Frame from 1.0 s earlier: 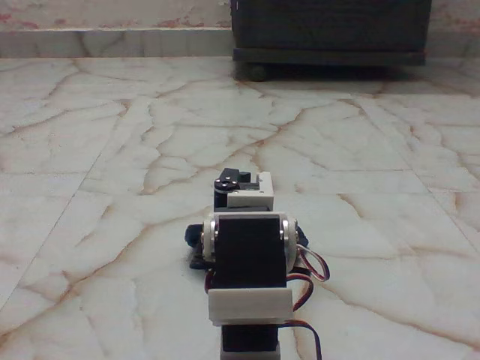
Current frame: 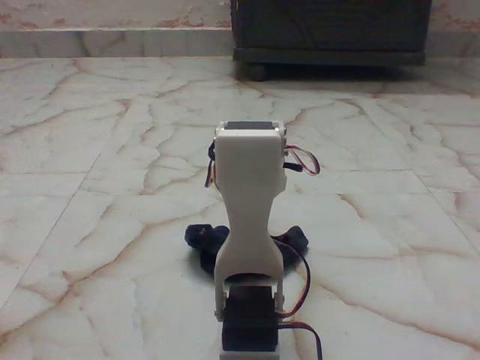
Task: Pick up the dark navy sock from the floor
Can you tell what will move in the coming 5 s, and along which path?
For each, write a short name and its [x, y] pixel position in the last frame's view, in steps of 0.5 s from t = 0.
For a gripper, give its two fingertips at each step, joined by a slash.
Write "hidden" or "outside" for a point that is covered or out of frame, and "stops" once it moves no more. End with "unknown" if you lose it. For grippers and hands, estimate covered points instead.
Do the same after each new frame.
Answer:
dark navy sock: [247, 254] [246, 255] [245, 256] [242, 258] [240, 222] [250, 204] [261, 193] [266, 188] stops
gripper: [261, 217]/[260, 215] [225, 259]/[226, 254] [217, 288]/[218, 283] [223, 300]/[223, 300] [230, 246]/[230, 246] [264, 204]/[264, 204] [269, 193]/[269, 193] [263, 192]/[262, 192] [263, 195]/[262, 195] stops

